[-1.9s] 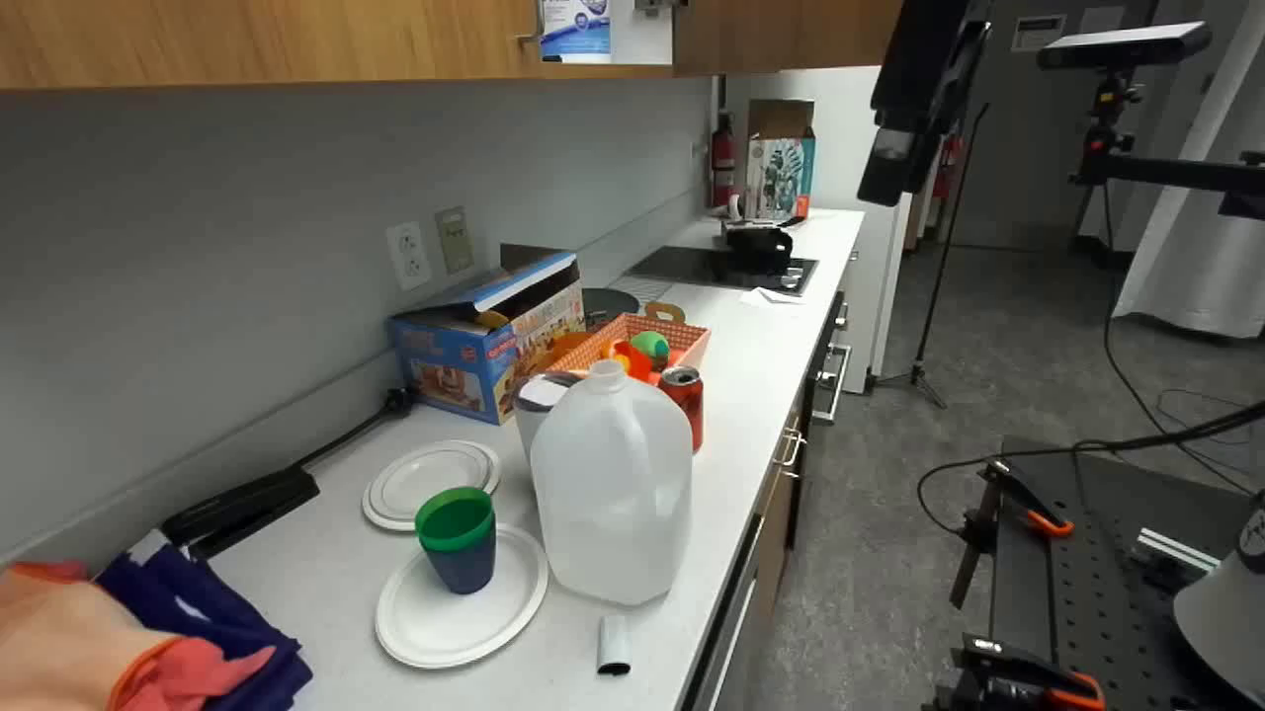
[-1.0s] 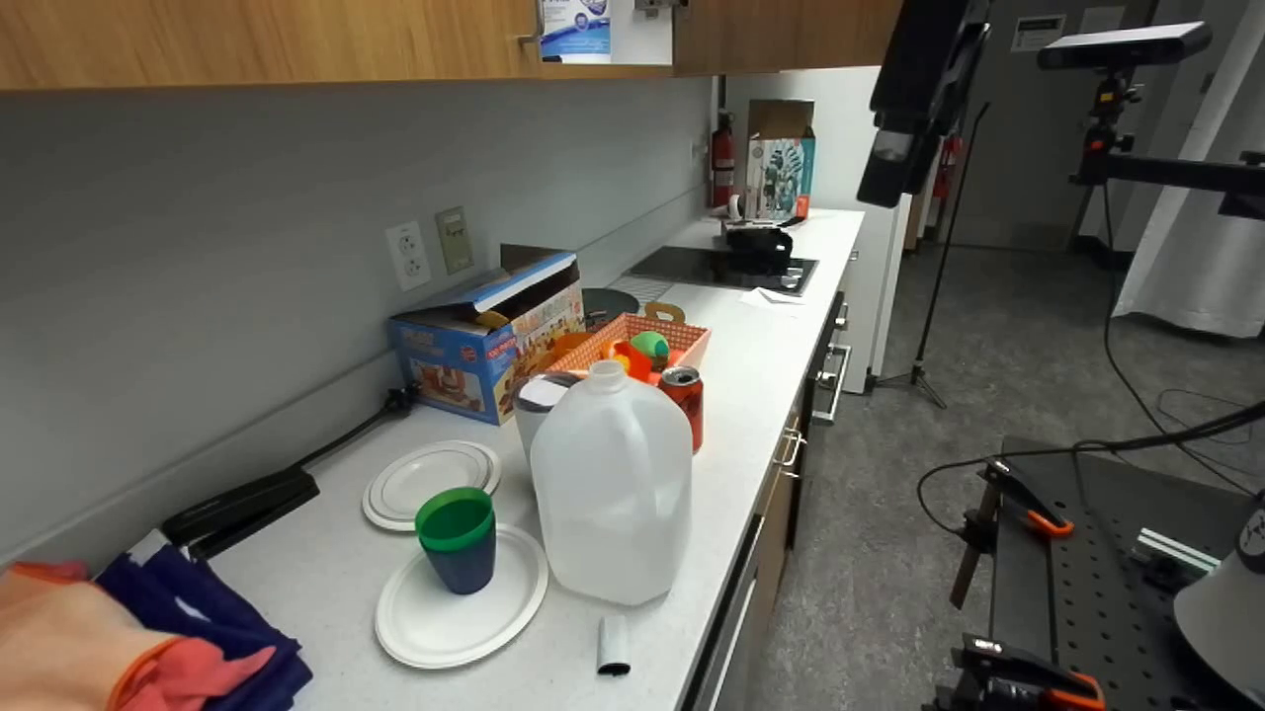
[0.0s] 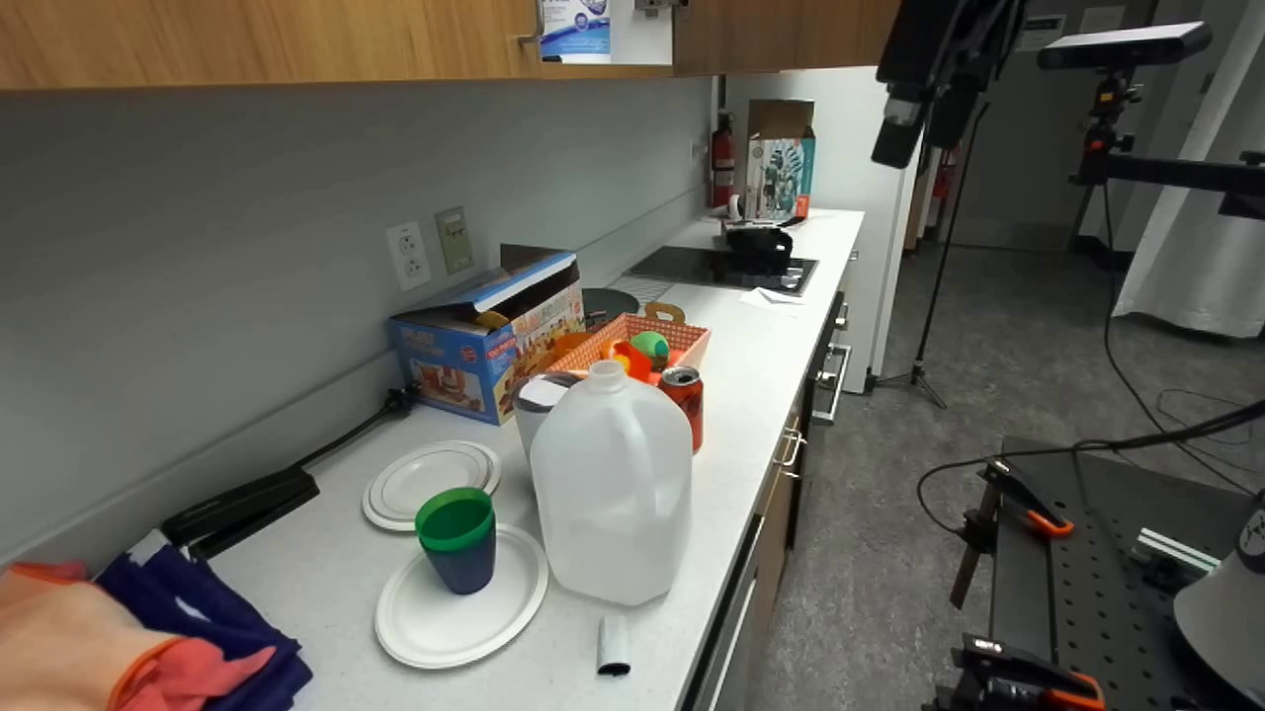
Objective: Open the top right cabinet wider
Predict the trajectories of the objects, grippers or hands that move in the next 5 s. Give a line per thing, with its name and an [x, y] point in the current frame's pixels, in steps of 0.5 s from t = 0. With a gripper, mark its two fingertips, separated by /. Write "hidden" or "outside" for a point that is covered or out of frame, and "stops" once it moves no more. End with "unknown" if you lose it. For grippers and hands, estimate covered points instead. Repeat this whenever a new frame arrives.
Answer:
gripper: [937, 145]/[888, 163] [1000, 49]/[939, 75] [1012, 25]/[947, 53] outside/[876, 13] outside outside outside outside outside outside outside

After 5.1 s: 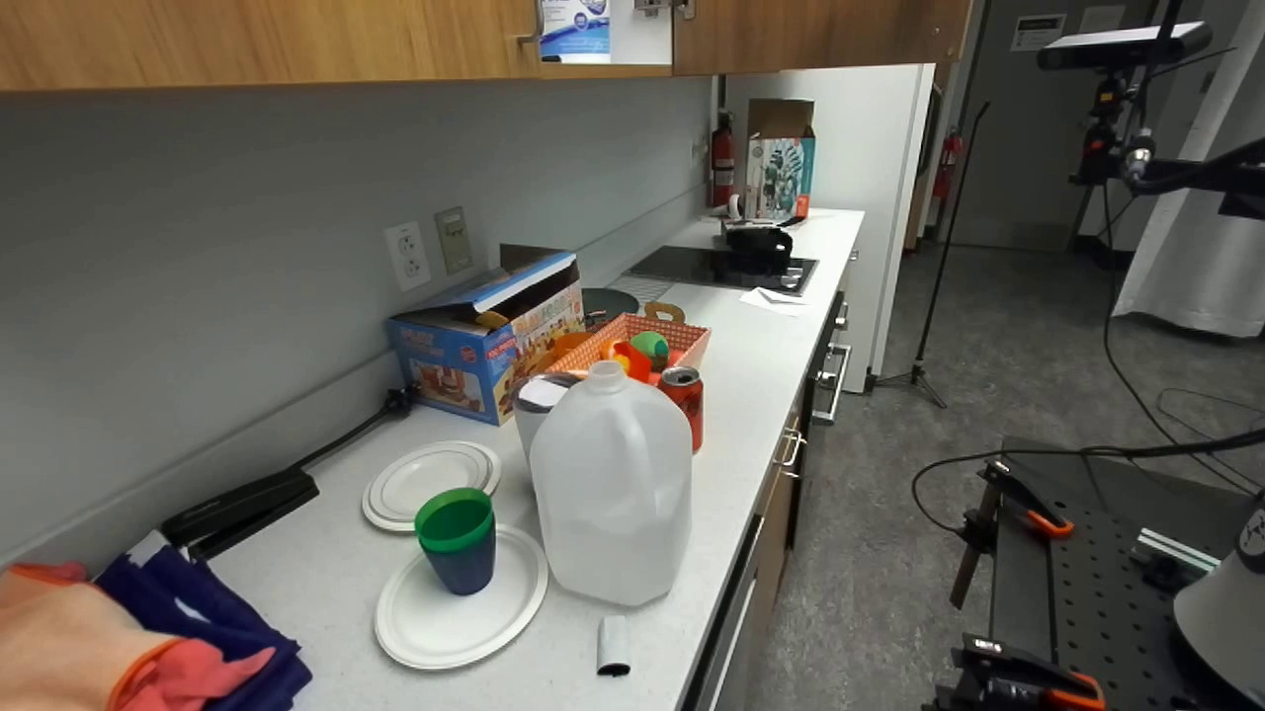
gripper: outside outside outside outside outside outside outside outside/[897, 10] outside/[885, 14] outside/[855, 4] outside

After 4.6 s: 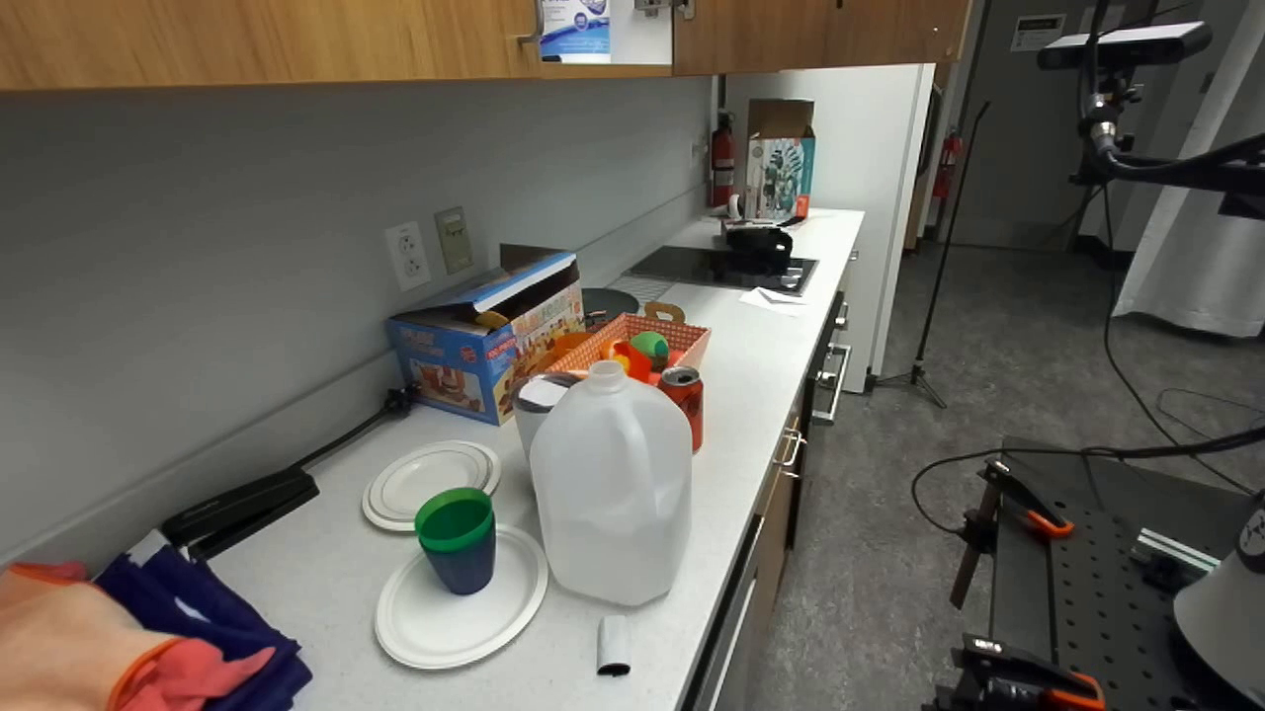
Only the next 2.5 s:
gripper: outside/[846, 0] outside stops

